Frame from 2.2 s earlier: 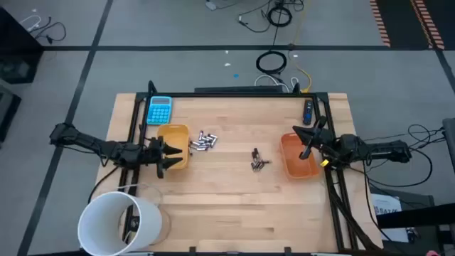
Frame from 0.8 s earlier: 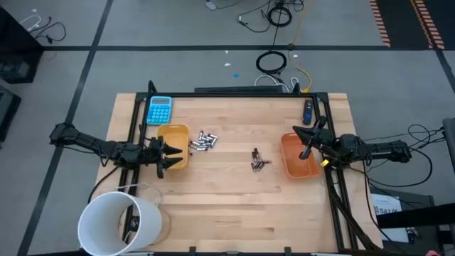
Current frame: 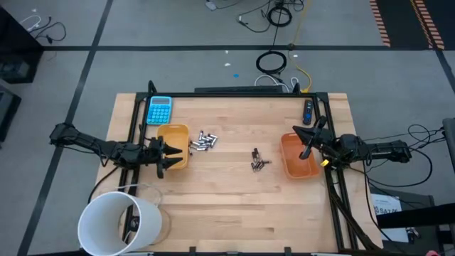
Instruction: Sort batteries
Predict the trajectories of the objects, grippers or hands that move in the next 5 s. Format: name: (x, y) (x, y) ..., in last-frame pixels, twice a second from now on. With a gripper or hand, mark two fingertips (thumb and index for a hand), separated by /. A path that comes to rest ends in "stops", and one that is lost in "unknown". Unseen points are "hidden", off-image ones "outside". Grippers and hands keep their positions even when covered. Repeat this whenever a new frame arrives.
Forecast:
robot's left gripper: (183, 152)/(183, 159) (181, 171)/(177, 179) (170, 190)/(163, 196) (173, 186)/(166, 193) (181, 161)/(178, 169) (177, 134)/(179, 141) (176, 132)/(178, 138) (181, 130)/(183, 138) (195, 139)/(198, 148) (205, 151)/(207, 161) (215, 156)/(216, 165)
robot's right gripper: (293, 127)/(293, 127) (290, 130)/(290, 130) (290, 131)/(290, 131) (290, 129)/(290, 129) (293, 125)/(293, 125) (285, 137)/(285, 137) (280, 141)/(280, 141) (260, 151)/(260, 151) (252, 166)/(252, 165) (252, 170)/(252, 169) (249, 155)/(249, 154)

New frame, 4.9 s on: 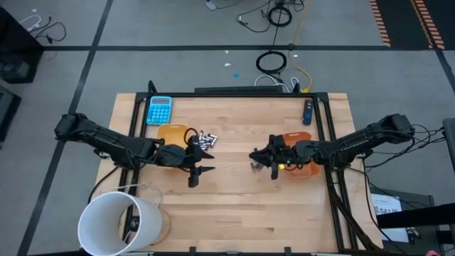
robot's left gripper: (215, 157)/(215, 167) (228, 163)/(227, 174) (226, 160)/(225, 169) (215, 162)/(215, 171) (216, 167)/(217, 176) (212, 166)/(213, 175) (213, 162)/(213, 172) (218, 160)/(218, 169) (220, 161)/(221, 170) (226, 155)/(227, 165) (228, 159)/(227, 170)
robot's right gripper: (249, 156)/(249, 156) (248, 155)/(248, 154) (253, 153)/(253, 153) (264, 174)/(262, 167) (267, 167)/(265, 162) (267, 166)/(266, 161) (266, 165)/(266, 165) (268, 155)/(268, 155) (298, 155)/(299, 152) (289, 156)/(292, 149) (259, 173)/(258, 166)

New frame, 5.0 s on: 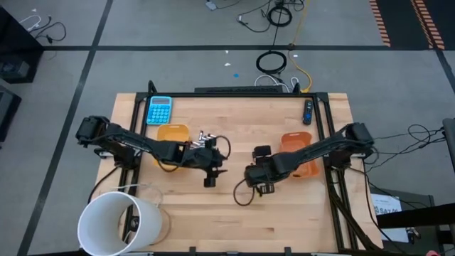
black and copper battery: hidden (253, 167) hidden hidden hidden (250, 154) (250, 154) (250, 154) hidden hidden hidden
hand on the left: outside outside outside outside outside outside outside outside (373, 16)/(368, 18) (377, 24)/(373, 26) (384, 33)/(380, 35)
hand on the right: outside outside outside outside outside outside outside outside (449, 4)/(449, 9) (448, 23)/(448, 29) (446, 55)/(446, 63)
robot's left gripper: (228, 159)/(227, 170) (223, 170)/(223, 181) (222, 170)/(222, 182) (222, 171)/(222, 182) (224, 163)/(225, 174) (226, 158)/(226, 169) (231, 153)/(231, 164) (233, 148)/(234, 158) (228, 157)/(230, 167) (227, 164)/(230, 175) (227, 164)/(230, 175)
robot's right gripper: (259, 173)/(258, 166) (265, 172)/(264, 167) (266, 173)/(264, 168) (260, 178)/(260, 173) (256, 164)/(256, 164) (292, 153)/(292, 153) (297, 157)/(299, 153) (276, 151)/(278, 141) (257, 152)/(259, 143) (262, 157)/(264, 147) (263, 155)/(264, 146)

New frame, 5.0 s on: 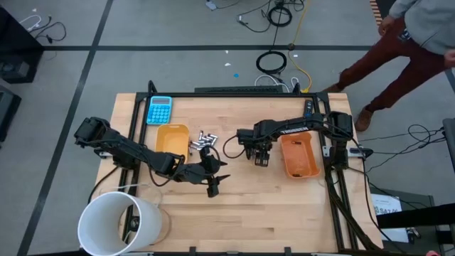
hand on the left: (384, 33)/(380, 35) (355, 36)/(350, 38) (332, 32)/(328, 34) (337, 37)/(334, 39) (355, 34)/(352, 36) (376, 29)/(373, 31) (380, 31)/(377, 33) (373, 37)/(369, 39) (366, 44)/(361, 46) (370, 49)/(365, 51) (379, 53)/(375, 55)
hand on the right: (446, 55)/(446, 63) (419, 41)/(417, 48) (392, 23)/(393, 28) (390, 17)/(391, 23) (402, 24)/(403, 30) (418, 34)/(420, 40) (427, 39)/(430, 45) (432, 41)/(435, 46) (437, 43)/(440, 48) outside outside
robot's left gripper: (227, 164)/(230, 175) (227, 163)/(230, 174) (228, 163)/(230, 174) (230, 169)/(228, 181) (228, 160)/(226, 171) (228, 151)/(227, 161) (227, 152)/(227, 163) (222, 160)/(223, 171) stops
robot's right gripper: (263, 155)/(264, 146) (261, 157)/(262, 148) (261, 153)/(261, 152) (274, 144)/(274, 143) (291, 154)/(294, 150) (275, 143)/(278, 139) (255, 148)/(257, 143) (252, 150)/(255, 145) (257, 153)/(260, 148) stops

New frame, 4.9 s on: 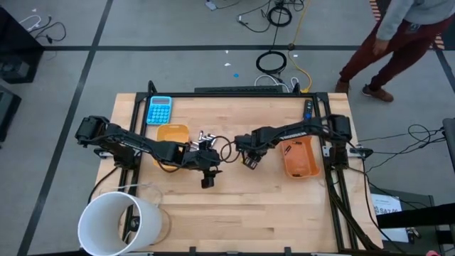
robot's left gripper: (221, 161)/(222, 171) (221, 161)/(222, 171) (219, 157)/(221, 167) (216, 147)/(218, 156) (214, 139)/(216, 148) (213, 132)/(217, 140) (216, 126)/(220, 135) (216, 126)/(219, 135) (216, 126)/(219, 136) (216, 128)/(219, 137) (220, 144)/(221, 154)
robot's right gripper: (255, 155)/(258, 150) (259, 153)/(260, 152) (287, 148)/(287, 147) (292, 161)/(296, 156) (280, 151)/(283, 146) (255, 150)/(259, 144) (247, 150)/(251, 143) (247, 153)/(251, 147) (251, 159)/(252, 158) (263, 148)/(264, 147) (295, 154)/(299, 150)

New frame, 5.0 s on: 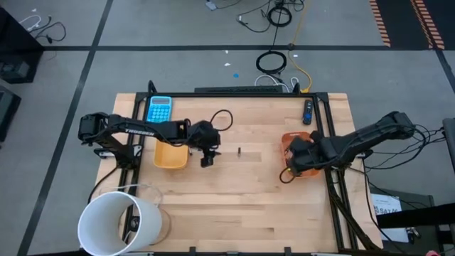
black and copper battery: (239, 151) (239, 151) hidden hidden hidden hidden hidden hidden hidden hidden (301, 173)
robot's left gripper: (220, 144)/(221, 154) (218, 140)/(220, 150) (211, 138)/(213, 148) (211, 138)/(213, 148) (211, 138)/(213, 148) (211, 138)/(213, 148) (211, 139)/(213, 148) (211, 139)/(213, 148) (212, 138)/(214, 148) (212, 141)/(215, 151) (206, 139)/(210, 148)
robot's right gripper: (295, 154)/(299, 150) (257, 144)/(263, 135) (235, 149)/(239, 141) (238, 150)/(244, 144) (238, 153)/(245, 148) (239, 154)/(246, 150) (245, 151)/(245, 151) (267, 144)/(267, 144) (296, 156)/(297, 155) (298, 165)/(302, 160) (291, 140)/(296, 135)

